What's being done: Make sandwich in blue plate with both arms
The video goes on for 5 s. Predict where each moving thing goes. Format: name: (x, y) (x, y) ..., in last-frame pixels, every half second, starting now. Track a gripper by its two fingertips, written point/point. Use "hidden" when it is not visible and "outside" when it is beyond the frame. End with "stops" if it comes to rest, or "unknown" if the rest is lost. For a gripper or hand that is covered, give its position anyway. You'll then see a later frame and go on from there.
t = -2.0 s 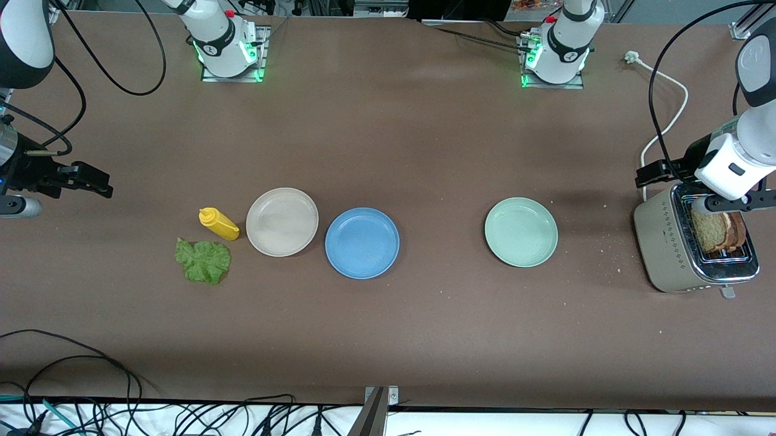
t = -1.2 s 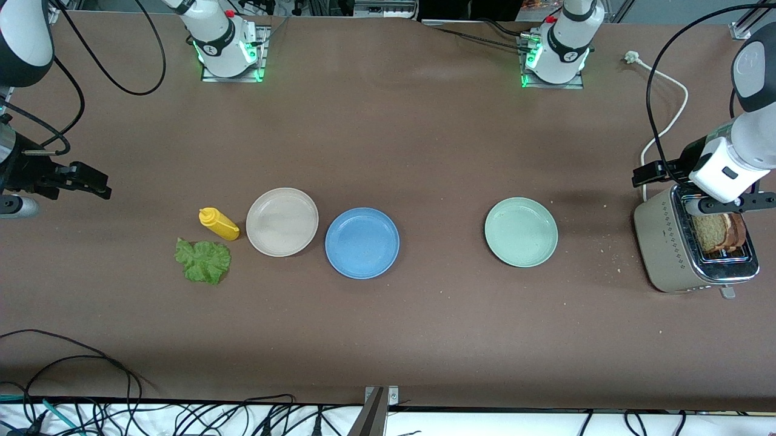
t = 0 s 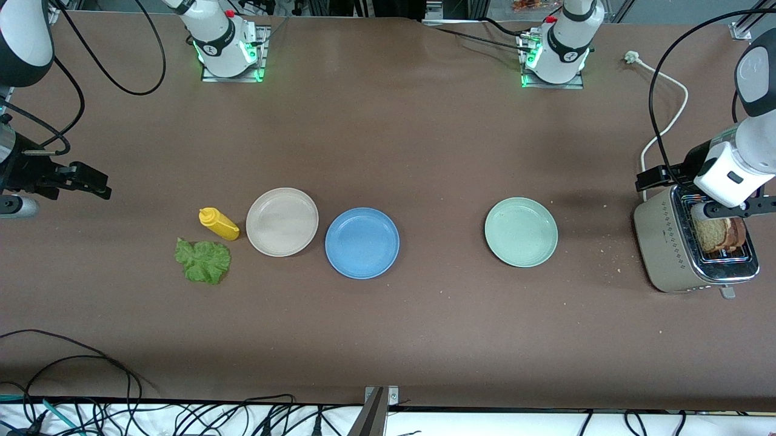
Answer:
robot's left gripper: (639, 186)/(681, 181) (640, 186)/(683, 181) (640, 186)/(683, 181) (640, 186)/(682, 182) (641, 186)/(684, 182) (642, 186)/(684, 182) (651, 187)/(694, 182) (691, 192)/(734, 189) (698, 205)/(741, 203) (695, 216)/(738, 215) (696, 219)/(739, 217)

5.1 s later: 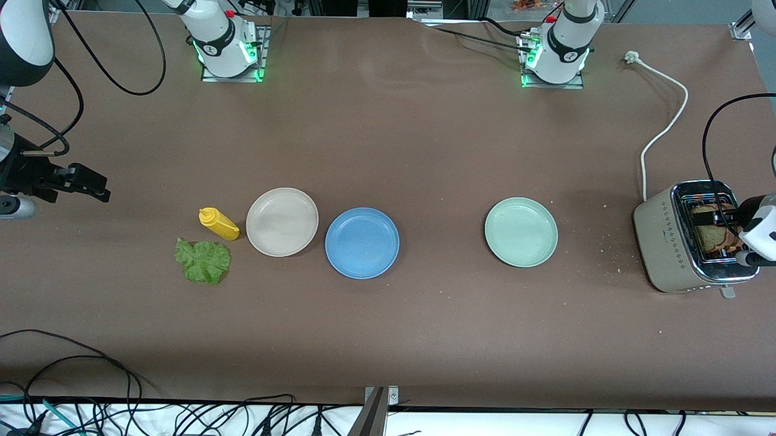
bread slice: (711, 229) (711, 229) (711, 229) (711, 229) (711, 228) (712, 228) (722, 221) (681, 209) (577, 210) (474, 221) (373, 233)
robot's left gripper: (697, 220)/(739, 218) (700, 227)/(743, 225) (698, 228)/(739, 227) (701, 228)/(735, 227) (712, 227)/(719, 227) (719, 228)/(725, 228) (742, 214)/(747, 214) (701, 203)/(706, 203) (588, 204)/(591, 202) (460, 225)/(463, 223) (366, 225)/(369, 223)

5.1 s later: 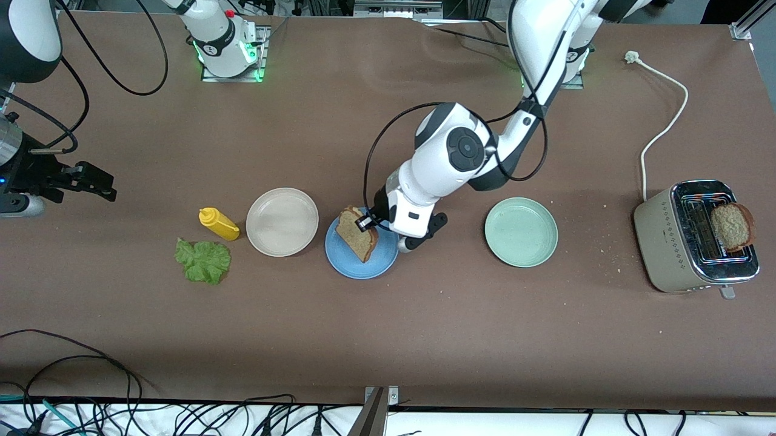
robot's left gripper: (360, 225)/(363, 223) (351, 232)/(354, 230) (350, 233)/(352, 231) (351, 233)/(353, 231) (360, 229)/(362, 227) (367, 219)/(370, 216) (363, 227)/(382, 214) (393, 242)/(418, 221) (478, 244)/(508, 220) (576, 221)/(615, 207) (595, 222)/(635, 209)

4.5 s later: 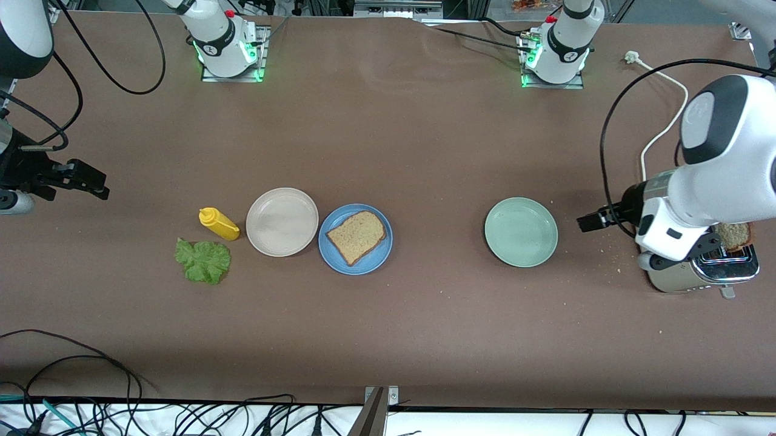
green lettuce leaf: (202, 260) (202, 260) (202, 260) (202, 260) (202, 260) (202, 260) (193, 250) (179, 233) (166, 215) (230, 213) (300, 216)
robot's left gripper: (579, 221)/(618, 207) (596, 222)/(636, 209) (613, 219)/(654, 210) (619, 217)/(659, 209) (632, 207)/(672, 201) (637, 202)/(679, 196) (644, 199)/(687, 193) (649, 198)/(692, 192) (653, 197)/(696, 192) stops
robot's right gripper: (56, 196)/(104, 195) (76, 196)/(123, 194) (119, 230)/(160, 228) (149, 262)/(185, 259) (172, 266)/(205, 262) (178, 263)/(209, 259) (188, 263)/(199, 261) (168, 251)/(174, 250) (148, 220)/(152, 219) (211, 205)/(216, 204) (288, 214)/(292, 214)

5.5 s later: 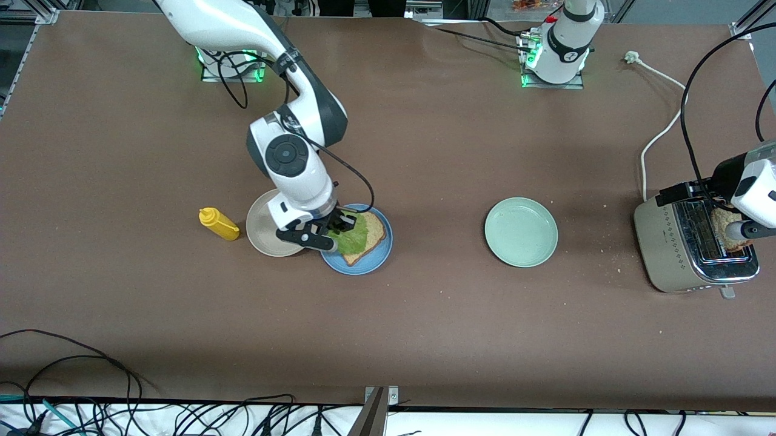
green lettuce leaf: (344, 231) (350, 239) stops
robot's left gripper: (659, 200)/(702, 193) (660, 200)/(703, 193) (667, 199)/(709, 193) (670, 199)/(713, 193) (668, 199)/(710, 194) (667, 199)/(709, 194) (679, 198)/(721, 194) (725, 196)/(771, 190) (742, 207)/outside (726, 211)/(765, 205) (725, 212)/(761, 207)
robot's right gripper: (333, 230)/(337, 230) (346, 237)/(349, 238) (340, 241)/(346, 243) (318, 239)/(347, 243) (295, 231)/(331, 234) (237, 234)/(275, 229) (188, 229)/(225, 211) (168, 229)/(197, 202) (169, 239)/(186, 208) (181, 246)/(189, 213) (200, 244)/(203, 211)

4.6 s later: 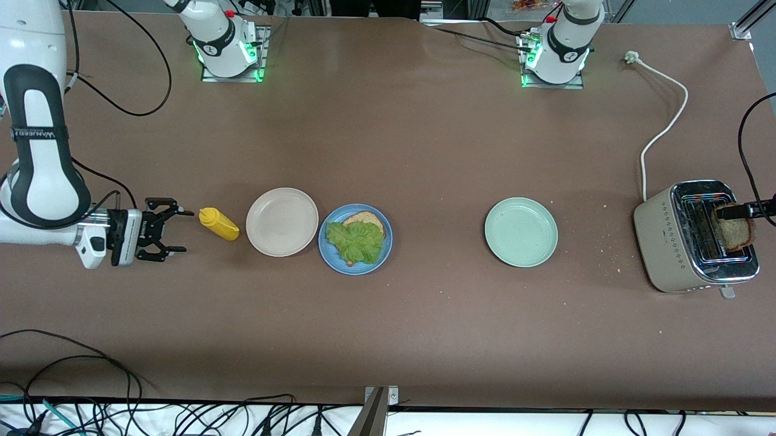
bread slice: (731, 226) (731, 226) (731, 226) (731, 226) (738, 212) (746, 195) (725, 187) (706, 190) (695, 193) stops
yellow mustard bottle: (219, 223) (219, 223) (219, 223) (219, 223) (225, 229) (231, 236) (249, 235) (274, 226) (281, 221) (286, 220) (290, 222)
robot's left gripper: (721, 213)/(759, 208) (729, 212)/(765, 208) (730, 215)/(758, 212) (737, 215)/(743, 215) (750, 213)/(755, 213) (775, 179)/outside (747, 165)/(750, 164) (725, 170)/(728, 169) (714, 173)/(717, 173) (710, 175)/(714, 175) (708, 176)/(711, 175)
robot's right gripper: (187, 247)/(194, 214) (204, 243)/(205, 211) (220, 243)/(219, 212) (232, 242)/(231, 213) (236, 237)/(235, 224) (230, 242)/(231, 229) (247, 231)/(248, 223) (260, 222)/(263, 215) (263, 219)/(266, 213) (269, 220)/(272, 214) (272, 223)/(275, 217)

